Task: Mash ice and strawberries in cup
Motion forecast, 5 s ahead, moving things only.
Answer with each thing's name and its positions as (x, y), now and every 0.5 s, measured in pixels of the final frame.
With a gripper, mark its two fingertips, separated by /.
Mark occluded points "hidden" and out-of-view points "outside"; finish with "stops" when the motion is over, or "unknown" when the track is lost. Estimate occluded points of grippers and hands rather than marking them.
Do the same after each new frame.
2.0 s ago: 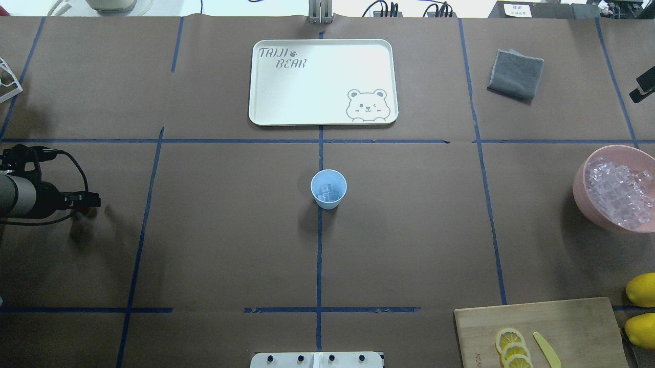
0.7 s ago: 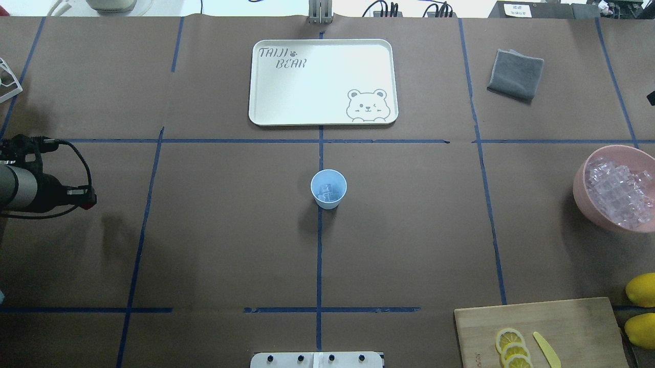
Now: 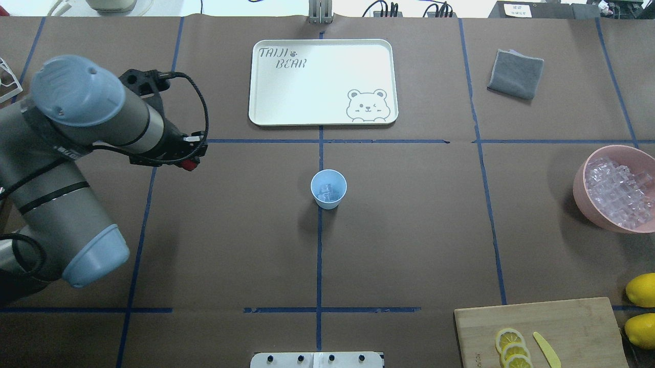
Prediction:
red strawberry: (188, 164) (260, 161) (307, 168) (322, 178) (325, 188) (324, 196) stops
robot's left gripper: (180, 163)/(194, 160) (260, 160)/(274, 156) (303, 170)/(316, 164) (314, 181)/(327, 176) (320, 182)/(333, 178) (309, 185)/(343, 173) (293, 177)/(333, 165) (224, 165)/(266, 158) (134, 143)/(179, 145) (29, 133)/(74, 141) outside/(22, 153)

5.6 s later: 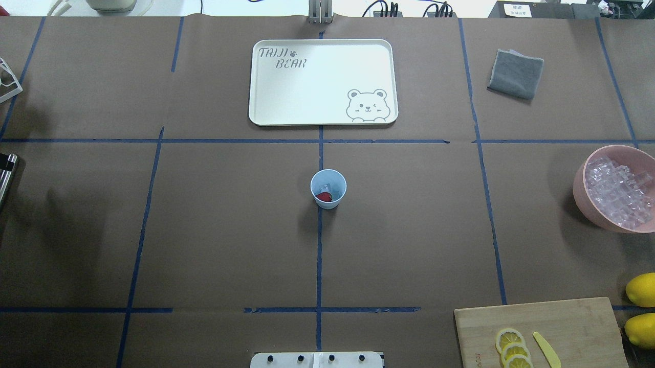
steel muddler with black tip: (2, 189) (2, 189) (2, 189) (2, 189) (2, 189) (1, 189) (7, 182) (28, 151) (68, 104) (135, 80) (184, 89)
robot's left gripper: outside/(12, 167) outside/(13, 167) outside/(22, 175) outside/(23, 179) outside/(22, 181) outside/(19, 182) (8, 175)/(19, 175) (30, 139)/(41, 141) (74, 84)/(85, 88) (142, 59)/(151, 66) (194, 69)/(201, 77)

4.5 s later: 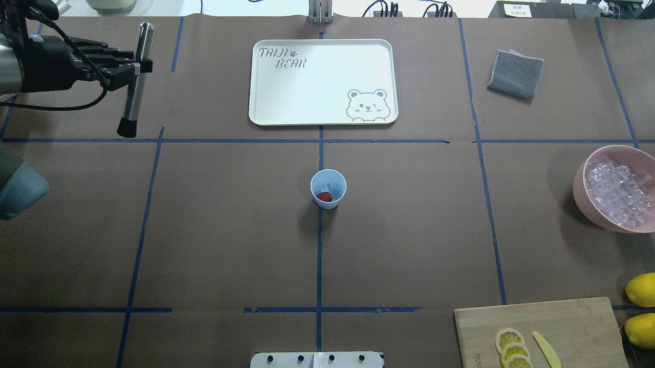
steel muddler with black tip: (136, 80) (185, 89) (257, 117) (278, 124) (298, 131) (312, 137) (320, 142) (326, 147) (326, 152) (327, 156) (327, 161)
robot's left gripper: (143, 59)/(152, 66) (195, 69)/(203, 78) (260, 96)/(267, 105) (290, 114)/(298, 123) (303, 118)/(312, 127) (315, 116)/(324, 125) (321, 118)/(331, 126) (326, 130)/(336, 138) (326, 135)/(336, 143) (328, 137)/(338, 145) (328, 143)/(338, 150)

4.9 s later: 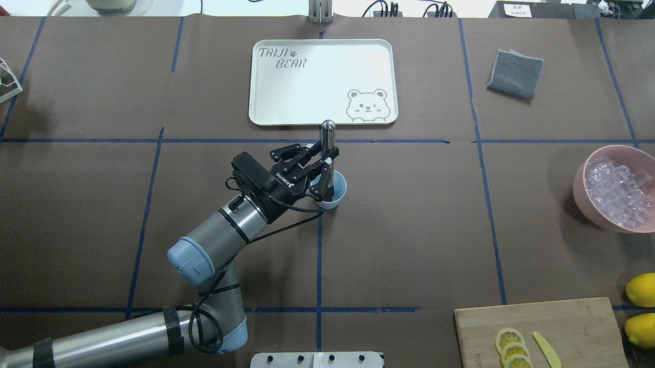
steel muddler with black tip: (327, 160) (327, 166) (319, 143) (309, 117) (299, 90) (232, 90) (150, 98) (90, 112) (39, 144) (8, 171) (0, 186)
robot's left gripper: (328, 142)/(338, 149) (329, 148)/(339, 156) (333, 144)/(343, 152) (336, 118)/(347, 127) (310, 72)/(321, 80) (240, 57)/(249, 60) (153, 77)/(160, 76) (92, 96)/(100, 91) (46, 126)/(55, 122) (6, 160)/(18, 159) (3, 180)/(15, 180)

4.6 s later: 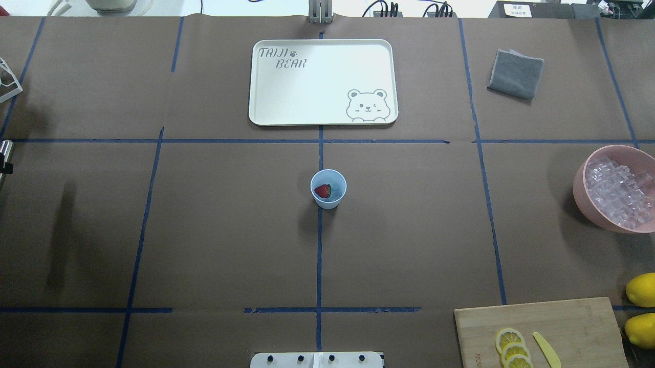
steel muddler with black tip: (0, 178) (0, 189) stops
robot's left gripper: (1, 169)/(13, 168) (3, 183)/(15, 183) outside/(8, 186) outside/(5, 184) outside/(5, 176) outside/(15, 175) outside outside outside outside outside

